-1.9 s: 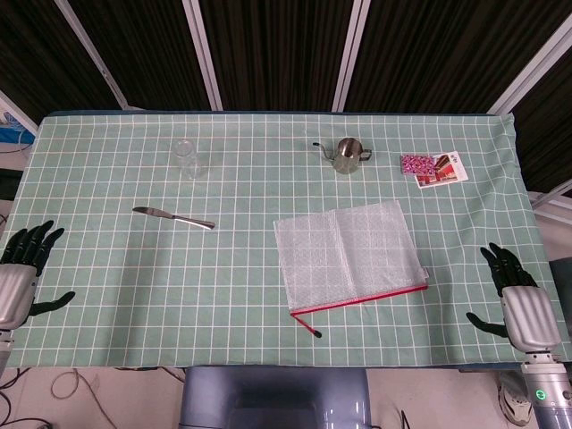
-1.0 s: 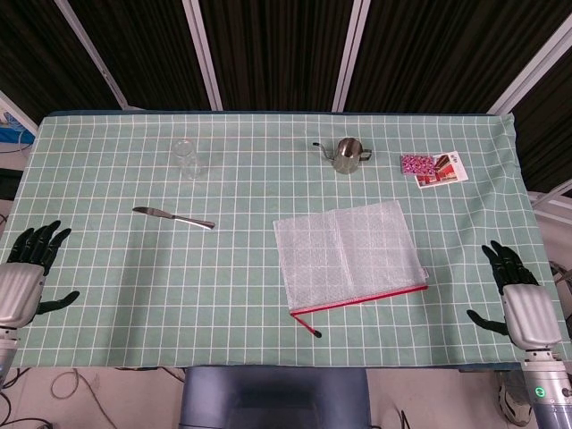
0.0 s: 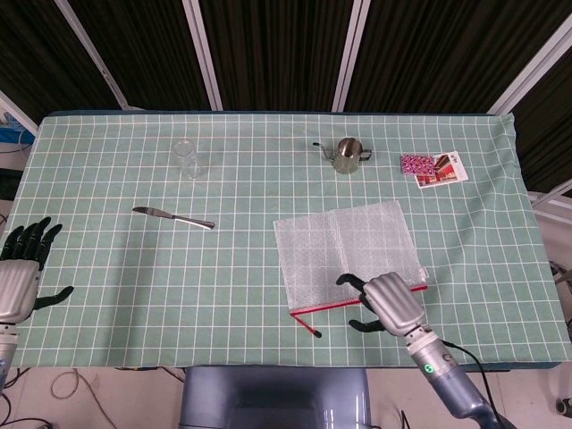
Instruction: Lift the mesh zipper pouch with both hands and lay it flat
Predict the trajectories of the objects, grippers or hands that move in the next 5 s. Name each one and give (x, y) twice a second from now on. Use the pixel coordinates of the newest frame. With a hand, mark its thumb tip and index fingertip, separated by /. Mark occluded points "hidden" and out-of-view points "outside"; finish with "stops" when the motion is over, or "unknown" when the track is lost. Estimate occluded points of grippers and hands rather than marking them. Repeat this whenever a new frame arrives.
white mesh pouch with red zipper: (347, 256) (347, 256) (347, 256) (347, 256) (347, 256) (347, 256) (347, 256) (347, 256) (334, 253) (310, 257) (301, 259)
left robot hand: (72, 288)/(62, 225) (73, 288)/(63, 225) (74, 287)/(63, 225) (75, 287)/(64, 224) (75, 287)/(64, 224) (75, 287)/(64, 224) (75, 287)/(64, 224) (76, 285)/(64, 223) (102, 268)/(97, 205) (158, 243)/(166, 184) (217, 251)/(232, 214)
right robot hand: (349, 322)/(337, 283) (313, 328)/(308, 310) (305, 331)/(303, 316) (300, 330)/(299, 317) (302, 325)/(303, 318) (304, 325)/(305, 319) (304, 325)/(305, 320) (301, 315)/(301, 309) (279, 283)/(279, 277) (248, 263)/(248, 258) (241, 264)/(241, 259)

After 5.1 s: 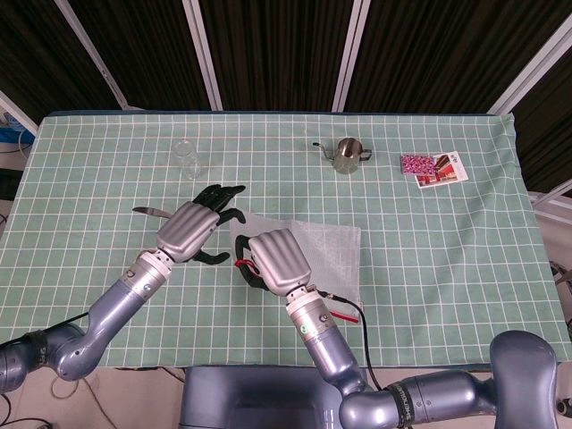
white mesh pouch with red zipper: (300, 259) (306, 259) (303, 259) (303, 260) (304, 260) (304, 260) (304, 261) (305, 261) (304, 259) (299, 248) (290, 229)
left robot hand: (229, 255)/(244, 223) (239, 264)/(248, 238) (231, 265)/(241, 243) (237, 266)/(244, 248) (238, 265)/(241, 256) (240, 266)/(240, 260) (241, 266)/(241, 261) (243, 267)/(244, 262) (243, 261)/(245, 257) (246, 242)/(248, 238) (254, 235)/(256, 230)
right robot hand: (240, 265)/(240, 259) (241, 264)/(242, 258) (243, 265)/(243, 259) (245, 266)/(245, 260) (247, 266)/(247, 260) (248, 267)/(249, 261) (248, 268)/(249, 263) (248, 269)/(249, 264) (252, 268)/(252, 263) (263, 265)/(263, 258) (276, 260)/(276, 254)

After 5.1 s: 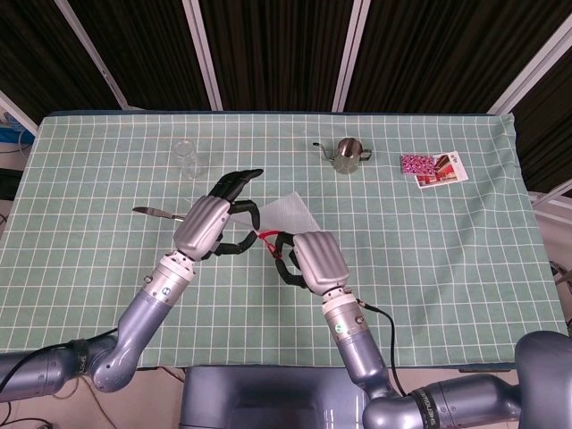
white mesh pouch with red zipper: (288, 225) (272, 220) (265, 220) (253, 225) (249, 217) (250, 197) (255, 193) (257, 192) (262, 191) (256, 202) (261, 250)
left robot hand: (256, 233)/(257, 229) (254, 238)/(256, 233) (253, 241)/(255, 237) (254, 228)/(255, 225) (240, 201)/(240, 197) (207, 168)/(207, 163) (188, 162)/(188, 157) (179, 162)/(179, 158) (173, 166)/(173, 161) (176, 182)/(177, 154) (160, 211)/(160, 166)
right robot hand: (278, 259)/(278, 253) (283, 246)/(283, 240) (286, 236)/(287, 231) (294, 236)/(294, 231) (308, 232)/(308, 227) (332, 223)/(333, 218) (356, 213)/(357, 208) (374, 204)/(375, 199) (389, 198)/(390, 194) (391, 208)/(403, 184) (407, 228)/(430, 183)

